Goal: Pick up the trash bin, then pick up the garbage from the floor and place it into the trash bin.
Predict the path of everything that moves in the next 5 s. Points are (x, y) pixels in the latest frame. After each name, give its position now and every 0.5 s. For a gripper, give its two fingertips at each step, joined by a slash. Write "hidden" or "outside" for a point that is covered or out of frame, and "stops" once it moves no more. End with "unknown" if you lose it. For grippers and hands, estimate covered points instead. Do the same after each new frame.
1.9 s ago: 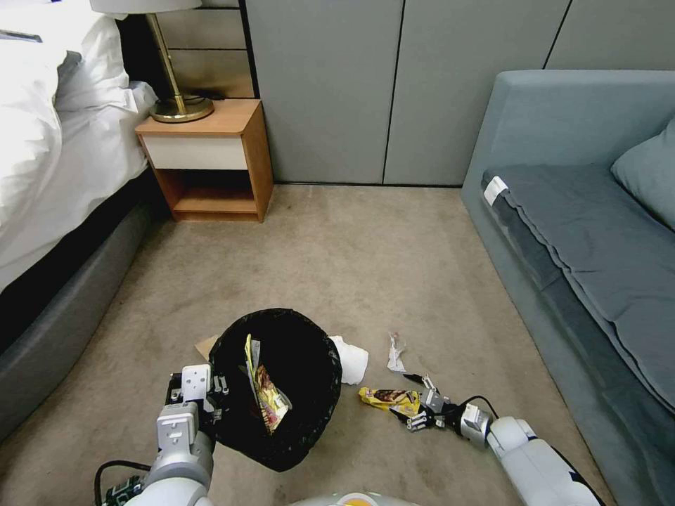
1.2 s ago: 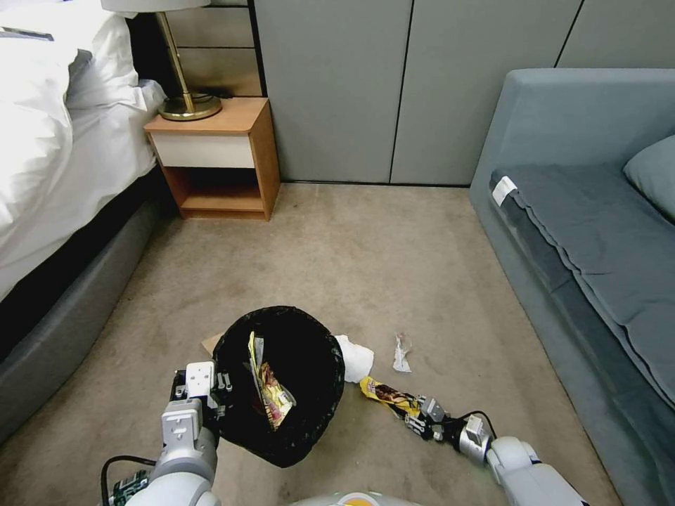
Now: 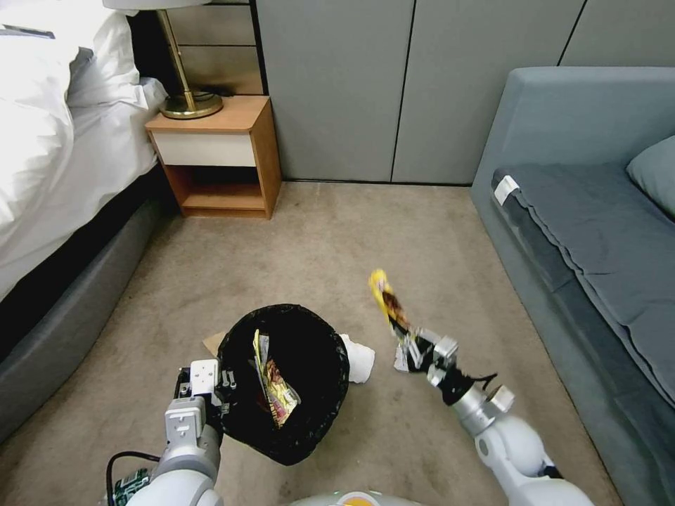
yellow snack wrapper: (390, 303) (351, 325) (312, 347) (287, 366) (285, 381) (282, 394) (278, 395) (274, 397) stops
robot's right gripper: (389, 318)/(389, 318) (322, 325)/(322, 325) (294, 364)/(294, 364) (300, 366)/(290, 383) (313, 354)/(288, 394) (336, 320)/(304, 367) (405, 273)/(356, 309) (425, 319)/(377, 341) (433, 322)/(387, 338) (428, 315)/(390, 321) (430, 334)/(398, 340)

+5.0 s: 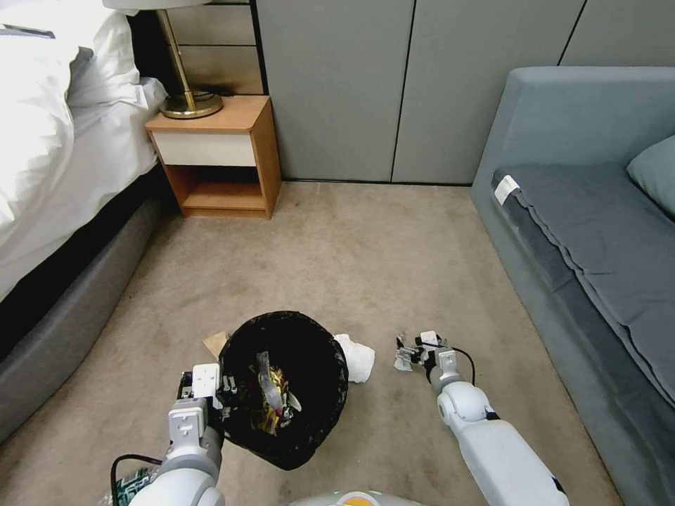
small clear plastic wrapper: (403, 353) (403, 353) (401, 351) (403, 350) (399, 300) (298, 340) (283, 348) (285, 351) (292, 354) (296, 360) (292, 359)
robot's right gripper: (430, 334)/(398, 340) (425, 340)/(394, 347) (405, 346)/(389, 350) (399, 346)/(399, 346) (391, 294)/(391, 294) (290, 354)/(290, 354) (275, 362)/(274, 363) (282, 343)/(264, 365) (302, 337)/(270, 377) (311, 333)/(278, 378) (363, 301)/(319, 335)

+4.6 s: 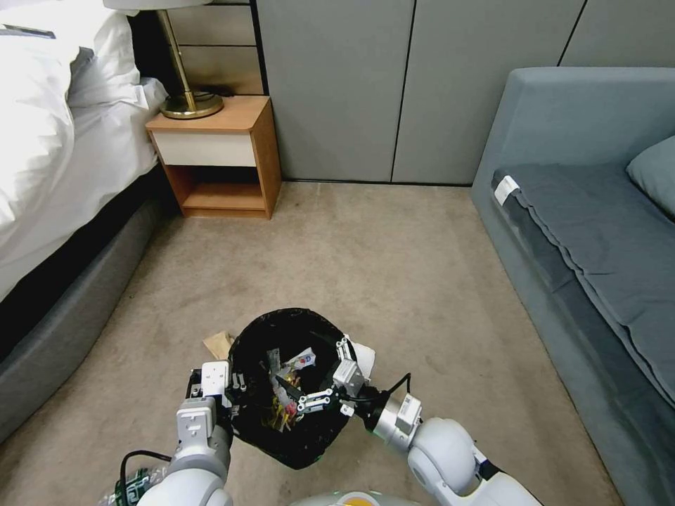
black lined trash bin: (292, 386) (285, 383) (278, 380) (273, 380) (270, 382) (266, 384) (267, 383) (270, 382) (272, 378) (276, 379) (277, 382)
yellow snack wrapper: (282, 400) (275, 398) (269, 397) (265, 398) (262, 400) (260, 403) (260, 402) (262, 400) (265, 396) (267, 398) (268, 402)
small clear plastic wrapper: (297, 362) (290, 359) (283, 356) (278, 356) (275, 358) (271, 360) (272, 359) (275, 357) (278, 354) (282, 355) hidden
white paper tissue: (351, 358) (351, 358) (351, 358) (350, 358) (348, 357) (347, 357) (342, 356) (340, 356) (354, 349) (365, 250) (339, 292)
robot's left gripper: (232, 359)/(233, 359) (222, 356)/(224, 356) (222, 353)/(223, 353) (206, 355)/(208, 354) (198, 359)/(200, 359) (201, 362)/(203, 361) (204, 360)/(206, 360) (206, 359)/(208, 358) (209, 356)/(211, 355) (213, 354)/(215, 354) (215, 356)/(217, 356)
robot's right gripper: (311, 334)/(278, 378) (383, 302)/(335, 331) (433, 333)/(387, 348) (401, 318)/(362, 331) (371, 333)/(342, 350) (360, 340)/(334, 356) (354, 351)/(336, 361) (346, 366)/(343, 368) (357, 350)/(357, 350) (372, 256)/(371, 256) (278, 359)/(278, 359)

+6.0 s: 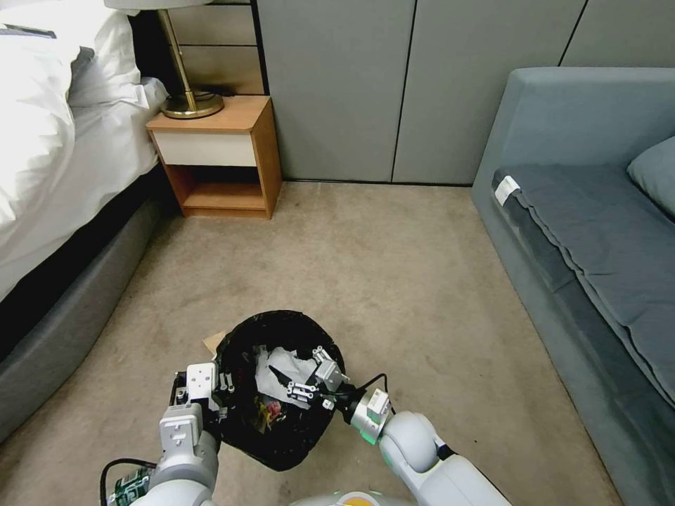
small white bottle with green label: hidden hidden hidden hidden hidden (360, 346) (413, 353) (435, 362) (435, 362) (435, 365) (441, 371)
brown paper scrap: (225, 354) (225, 354) (225, 354) hidden hidden hidden (363, 331) (385, 333) stops
robot's right gripper: (293, 344)/(272, 370) (315, 318)/(280, 361) (423, 309)/(373, 327) (420, 324)/(373, 340) (426, 313)/(379, 327) (424, 311)/(377, 326) (424, 311)/(377, 326) (446, 298)/(399, 307) (453, 312)/(414, 312) (444, 334)/(410, 335) (458, 350)/(424, 349)

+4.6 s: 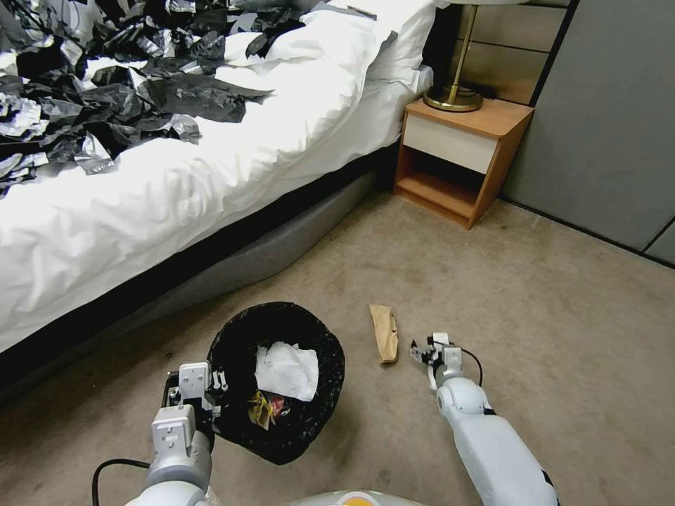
black lined trash bin: (276, 381) (278, 382) (278, 381) (281, 380) (284, 381) (285, 383) (289, 385) (291, 384) (289, 382) (283, 379) (281, 377)
yellow snack wrapper: (263, 408) (266, 408) (265, 408) (267, 406) (270, 407) (272, 409) (276, 411) (276, 409) (272, 408) (268, 406) (267, 406)
small white bottle with green label: (436, 366) (442, 372) (440, 373) (430, 349) (403, 286) (315, 329) (298, 343) (296, 355) (298, 349) (297, 351) hidden
robot's left gripper: (212, 355)/(214, 355) (215, 355)/(217, 355) (215, 355)/(216, 354) (216, 353)/(218, 353) (220, 354)/(221, 354) (221, 354)/(223, 354) (227, 360)/(229, 359) (228, 359)/(230, 358) (227, 356)/(228, 356) (221, 354)/(222, 353) (218, 351)/(220, 351)
robot's right gripper: (447, 343)/(414, 342) (458, 351)/(424, 350) (447, 353)/(429, 352) (448, 350)/(434, 349) (411, 261)/(396, 264) (311, 284)/(296, 301) (277, 320)/(265, 334) (282, 320)/(259, 348) (308, 280)/(271, 320) (435, 249)/(379, 264) (440, 285)/(390, 295)

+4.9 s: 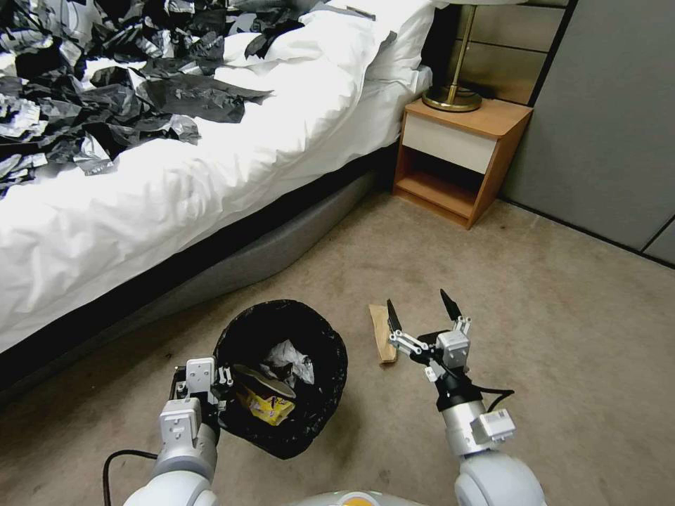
brown paper scrap: (385, 333) (385, 333) (385, 333) (385, 333) (387, 322) (389, 310) (332, 282) (286, 351) (278, 352) (291, 361) (293, 357)
robot's right gripper: (441, 291)/(390, 301) (418, 286)/(379, 292) (402, 307)/(370, 313) (391, 312)/(366, 317) (387, 314)/(381, 316) (390, 305)/(390, 305) (328, 250)/(328, 250) (268, 351)/(267, 351) (272, 328)/(261, 340) (287, 312)/(256, 348) (308, 293)/(270, 339)

